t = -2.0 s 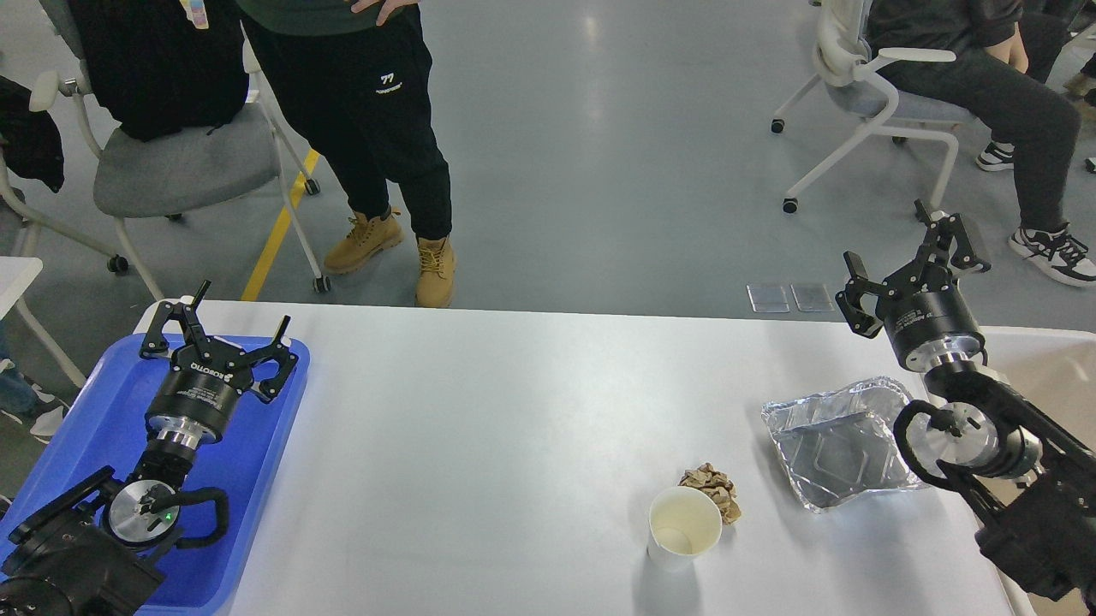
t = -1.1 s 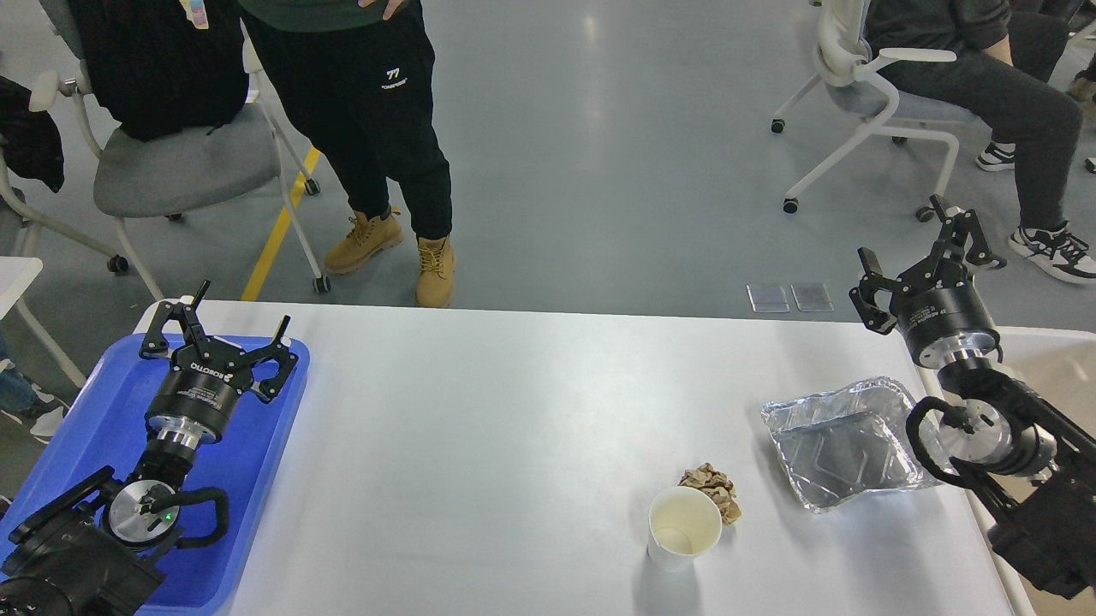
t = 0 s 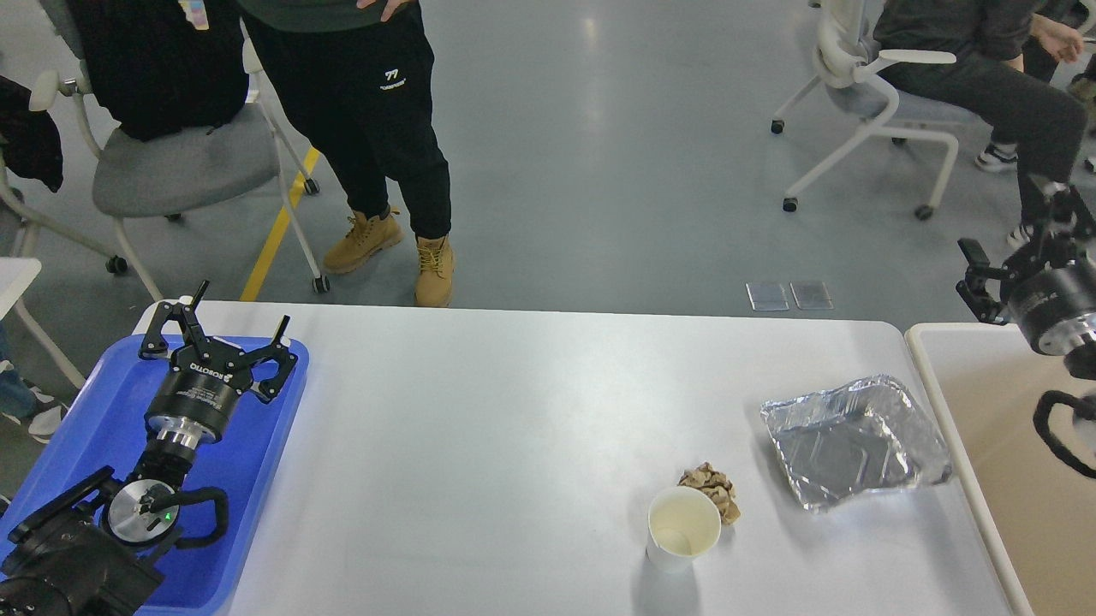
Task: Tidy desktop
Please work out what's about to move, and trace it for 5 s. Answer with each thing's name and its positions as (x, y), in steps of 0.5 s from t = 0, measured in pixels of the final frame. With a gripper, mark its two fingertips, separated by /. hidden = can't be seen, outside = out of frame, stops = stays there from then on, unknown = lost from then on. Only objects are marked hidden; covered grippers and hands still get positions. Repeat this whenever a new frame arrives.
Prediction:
robot's right gripper: (1052, 172)/(990, 232) (949, 161)/(953, 223) (762, 282)/(818, 306) (761, 330)/(831, 338) (748, 387)/(824, 391) (725, 419)/(803, 419) (706, 451)/(780, 448) (683, 496)/(752, 492) (667, 501)/(730, 498) (681, 511)/(707, 510) (698, 509)/(698, 509)

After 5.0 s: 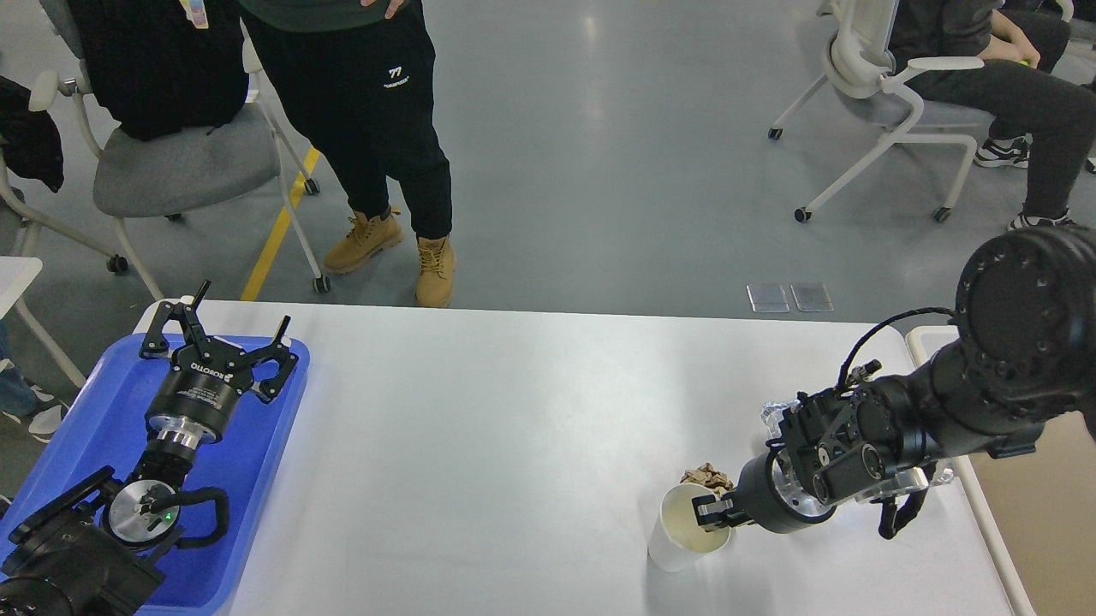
white paper cup: (688, 525) (692, 504) (695, 386) (716, 280) (763, 189) (992, 110) hidden hidden (1091, 481) (1065, 516) hidden
robot's right gripper: (698, 509)/(698, 509) (701, 490)/(701, 490) (702, 381)/(702, 381) (729, 268)/(729, 268) (778, 181)/(778, 181) (1014, 97)/(1014, 97) outside outside outside outside outside

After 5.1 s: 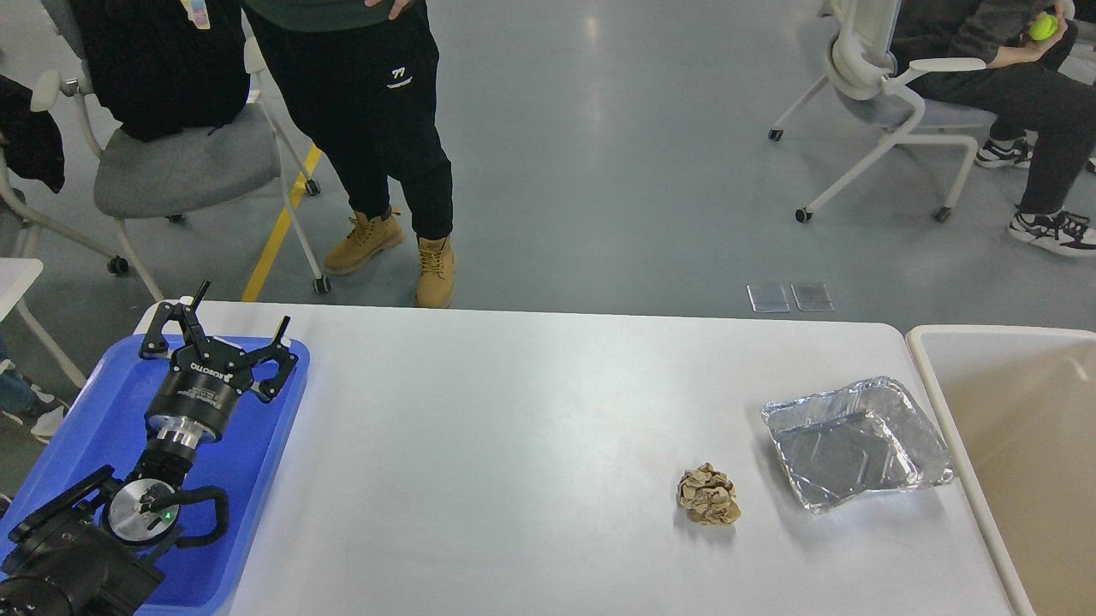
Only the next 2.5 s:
robot's right gripper: outside outside (972, 129)/(1037, 162) (857, 164)/(917, 192) (776, 253)/(840, 273) (745, 345)/(820, 349)

